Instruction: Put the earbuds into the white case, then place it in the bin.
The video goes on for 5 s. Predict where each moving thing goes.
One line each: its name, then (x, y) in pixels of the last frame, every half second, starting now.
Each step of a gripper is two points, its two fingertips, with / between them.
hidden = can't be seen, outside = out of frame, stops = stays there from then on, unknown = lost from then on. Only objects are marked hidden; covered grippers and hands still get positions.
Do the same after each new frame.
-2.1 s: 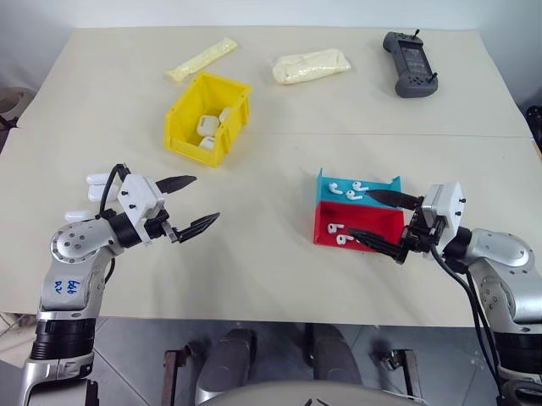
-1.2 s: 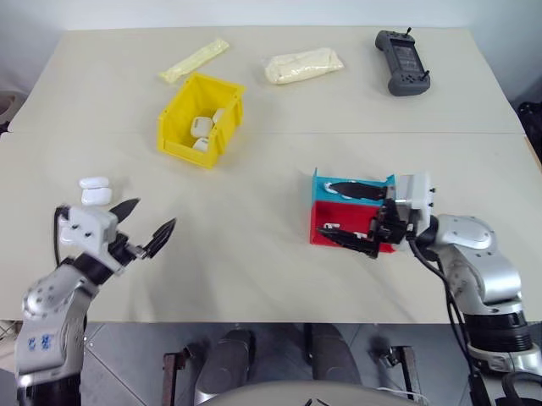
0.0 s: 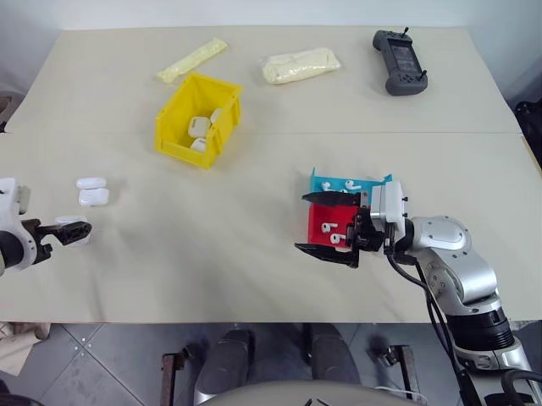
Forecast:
white earbud charging case: (79, 226) (79, 226) (99, 224) (219, 210) (267, 212) (314, 214) (321, 218) stops
white earbud: hidden hidden hidden hidden hidden (366, 238) (366, 238) (366, 238) (366, 237) (365, 235) (369, 225)
left gripper: (78, 230)/(91, 226) (84, 234)/(101, 234) (102, 227)/(119, 231) (213, 206)/(235, 228) (261, 204)/(280, 233) (309, 202)/(325, 239) (316, 205)/(333, 243) stops
right gripper: (302, 197)/(294, 244) (300, 198)/(292, 247) (299, 196)/(291, 247) (310, 180)/(297, 236) (346, 195)/(333, 246) (382, 210)/(369, 256) (376, 215)/(367, 249) (369, 221)/(364, 244) (365, 226)/(362, 243) (364, 230)/(361, 240) (366, 218)/(363, 230)

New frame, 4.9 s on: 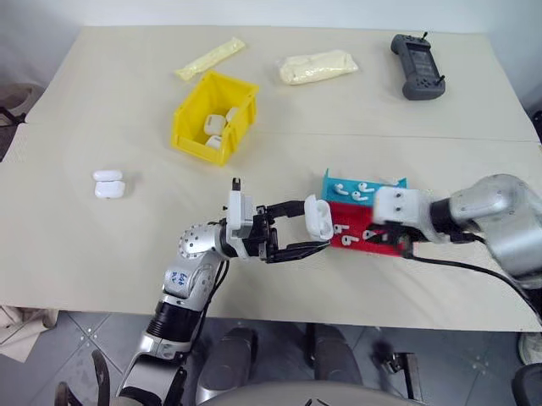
white earbud charging case: (318, 219) (323, 214) (322, 209) (322, 206) (322, 204) (322, 202) (317, 200) (311, 200) (309, 200) stops
white earbud: (370, 234) (364, 186) (344, 176) (329, 185) (332, 207) (338, 234) (354, 267) (364, 279) (368, 283) stops
left gripper: (314, 206)/(330, 244) (318, 202)/(333, 240) (318, 199)/(332, 235) (318, 196)/(333, 232) (318, 195)/(334, 230) (318, 192)/(335, 228) (312, 191)/(329, 224) (307, 192)/(324, 224) (304, 191)/(322, 223) stops
right gripper: (367, 228)/(365, 240) (362, 177)/(355, 191) (343, 168)/(334, 181) (329, 177)/(320, 189) (331, 170)/(319, 191) (337, 161)/(319, 195) (392, 190)/(370, 225) (464, 222)/(433, 257) (449, 227)/(424, 265) (397, 227)/(383, 258) (355, 227)/(349, 254)

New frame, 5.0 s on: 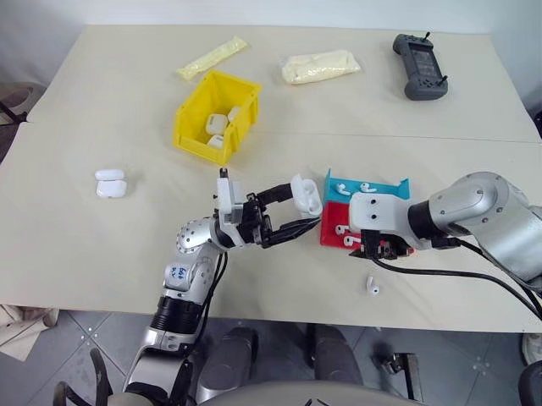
white earbud: (350, 241) (350, 241) (350, 241) (349, 242) (365, 241) (346, 204) (349, 160) (335, 165) (326, 170) (318, 175) (318, 185)
right gripper: (355, 227)/(349, 254) (351, 230)/(349, 251) (350, 232)/(349, 251) (348, 237)/(346, 247) (364, 234)/(362, 246) (349, 197)/(339, 211) (347, 152)/(337, 166) (333, 157)/(324, 170) (325, 162)/(316, 174) (316, 167)/(307, 179) (319, 166)/(310, 186)

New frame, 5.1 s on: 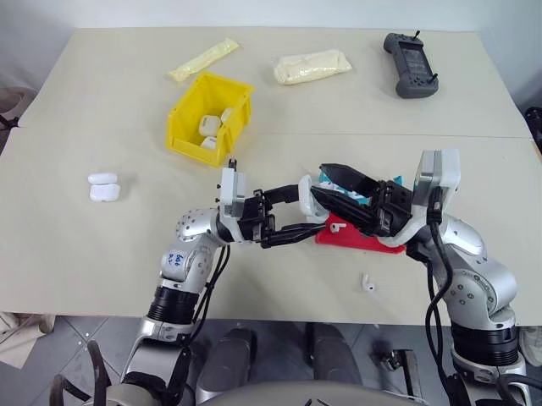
white earbud charging case: (313, 200) (313, 188) (313, 192) (309, 194) (305, 194) (302, 193) stops
white earbud: (318, 187) (318, 179) (317, 182) (314, 184) (308, 184) stops
white earbud: hidden (359, 186) (359, 186) (359, 186) (359, 186) (358, 184) (356, 182) (355, 181) (358, 175) (372, 158) (342, 172)
left gripper: (308, 191)/(326, 225) (307, 181)/(325, 215) (308, 183)/(326, 218) (304, 185)/(322, 220) (300, 185)/(318, 218) (297, 185)/(317, 217) stops
right gripper: (319, 166)/(310, 188) (337, 165)/(322, 206) (418, 183)/(392, 219) (436, 180)/(411, 214) (375, 155)/(366, 188) (365, 162)/(359, 187) (358, 170)/(354, 186) (354, 175)/(351, 185) (357, 170)/(355, 179) (371, 153)/(367, 164) (345, 167)/(337, 179)

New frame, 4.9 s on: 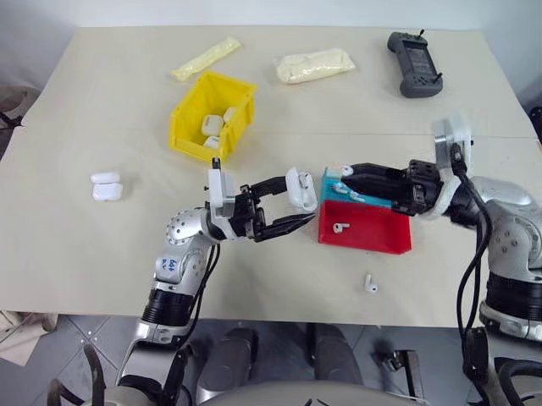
white earbud charging case: (302, 190) (304, 189) (303, 189) (300, 186) (298, 183) (300, 188) (285, 212) (295, 214) (302, 211) (271, 181) (240, 148)
white earbud: (305, 181) (307, 180) (307, 179) (304, 177) (301, 175) (304, 179) (291, 205) hidden hidden hidden hidden
white earbud: (346, 172) (327, 173) (313, 183) (308, 185) (304, 188) (307, 194) (292, 218) hidden hidden hidden hidden
left gripper: (296, 183)/(315, 215) (299, 182)/(318, 214) (299, 182)/(318, 214) (297, 180)/(314, 211) (294, 178)/(311, 208) (296, 181)/(313, 210) (284, 199)/(291, 230) (293, 199)/(298, 231) (299, 196)/(306, 228) (262, 166)/(276, 193) (224, 131)/(247, 153)
right gripper: (349, 167)/(340, 178) (330, 170)/(321, 179) (316, 180)/(307, 189) (310, 179)/(304, 193) (304, 178)/(300, 197) (330, 186)/(321, 213) (363, 211)/(361, 219) (348, 215)/(346, 219) (346, 222)/(345, 226) (363, 202)/(354, 215) (375, 186)/(356, 212)

